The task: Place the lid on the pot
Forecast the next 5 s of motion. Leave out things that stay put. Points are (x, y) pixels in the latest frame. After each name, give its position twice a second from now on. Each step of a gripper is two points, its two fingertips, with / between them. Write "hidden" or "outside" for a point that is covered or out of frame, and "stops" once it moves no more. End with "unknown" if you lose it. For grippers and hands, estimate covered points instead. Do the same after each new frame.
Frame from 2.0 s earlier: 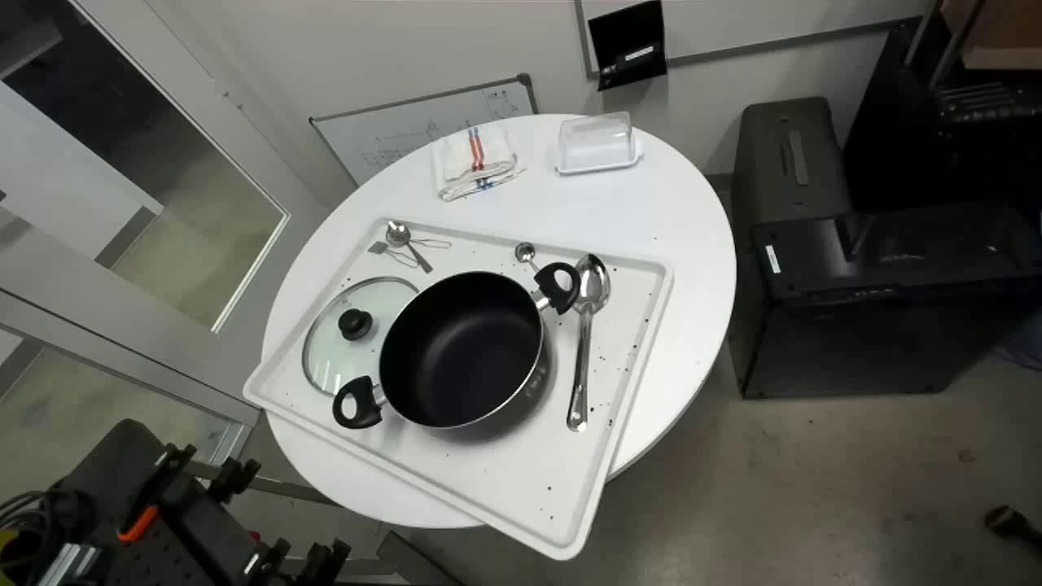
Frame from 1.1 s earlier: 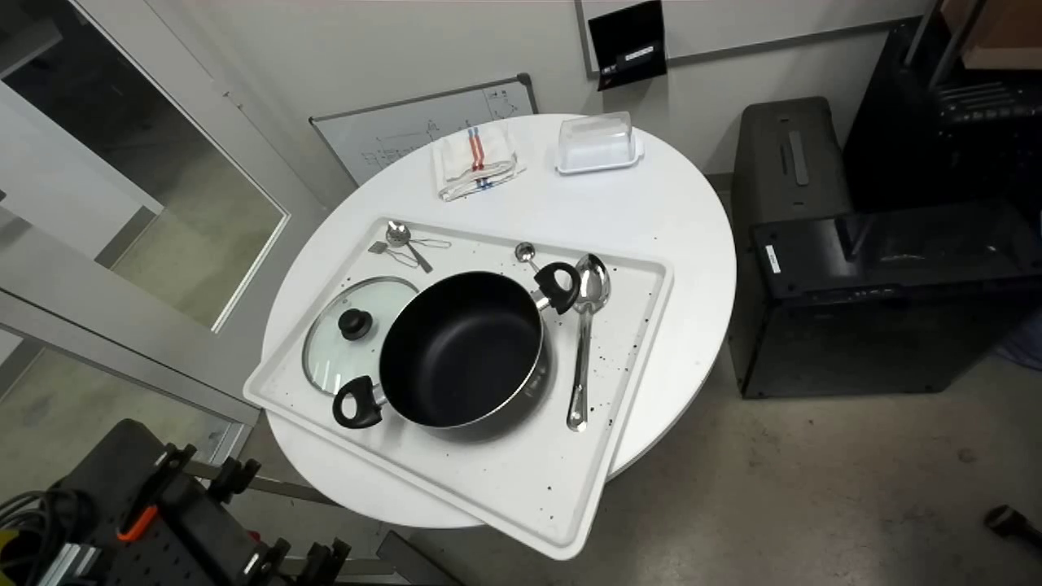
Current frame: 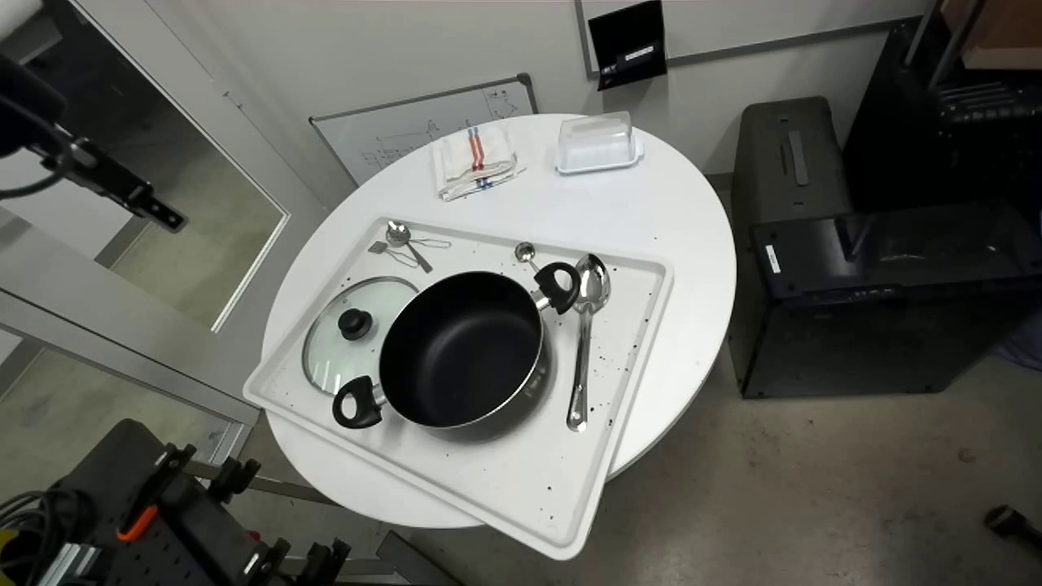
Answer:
glass lid with black knob: (363, 335) (363, 335) (363, 335) (363, 335) (363, 335) (363, 335) (363, 335) (361, 332) (359, 329) (350, 314) (337, 292)
gripper: (185, 225)/(156, 212) (260, 245)/(228, 233) (313, 268)/(281, 257) (336, 298)/(305, 288) (349, 311)/(318, 303) (362, 315)/(332, 305) (365, 322)/(336, 312) (363, 324)/(347, 318) (362, 322)/(347, 317) (355, 301)/(339, 297) (329, 276)/(313, 272)

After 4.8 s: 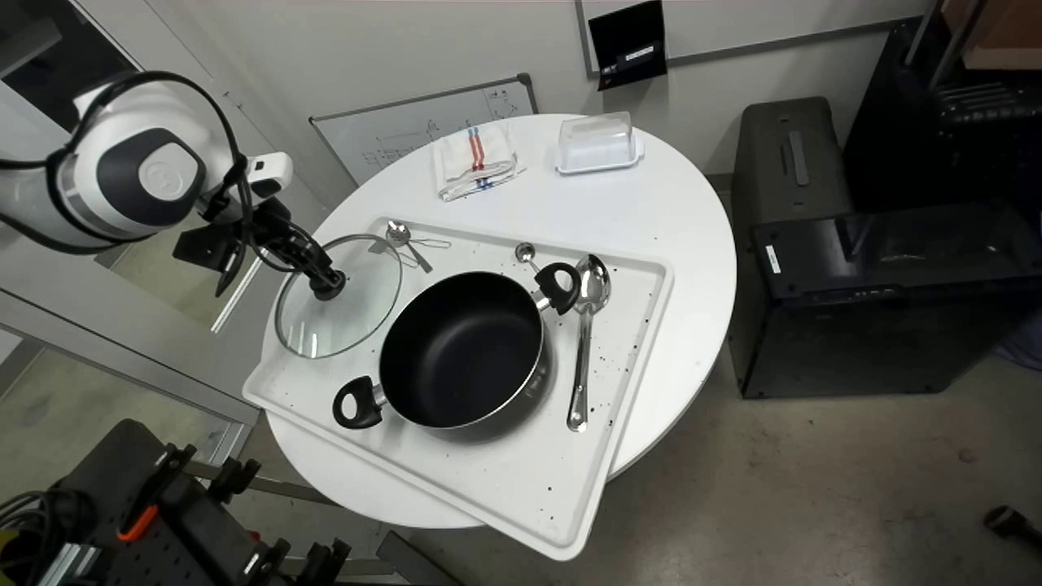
glass lid with black knob: (339, 296) (335, 286) (340, 278) (372, 284) (391, 294) (414, 310) (434, 326) (450, 336) (456, 341) (458, 345) (458, 350)
gripper: (339, 284)/(323, 279) (323, 267)/(307, 263) (337, 261)/(321, 255) (370, 271)/(357, 259) (387, 283)/(377, 265) (407, 303)/(402, 280) (428, 324)/(427, 299) (443, 331)/(443, 306) (448, 338)/(449, 312) (450, 345)/(451, 319) (452, 349)/(453, 322)

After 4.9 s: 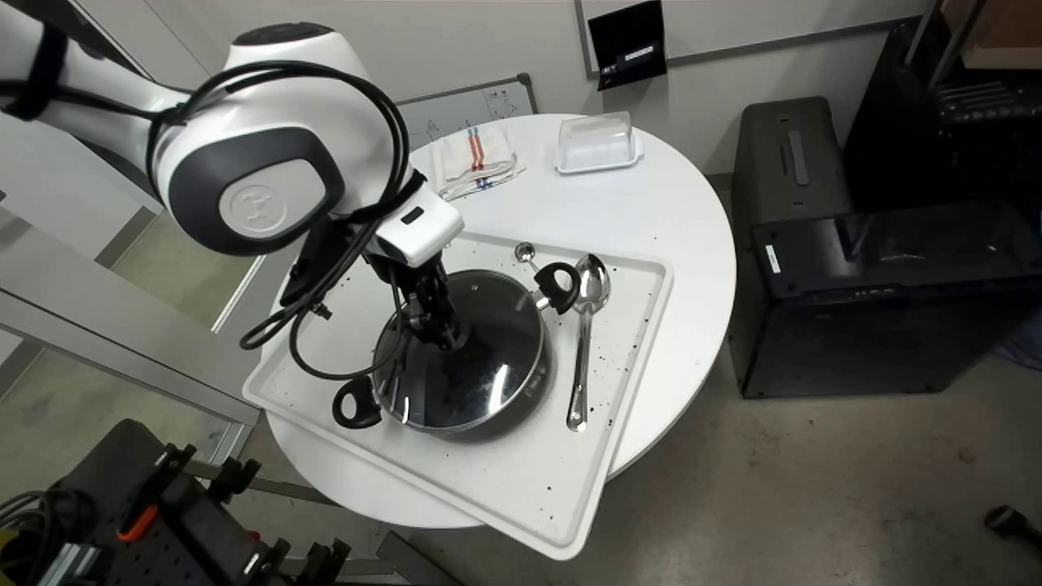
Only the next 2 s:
gripper: (451, 349)/(452, 322) (453, 347)/(454, 320) (451, 344)/(452, 318) (451, 346)/(453, 315) (445, 332)/(446, 282)

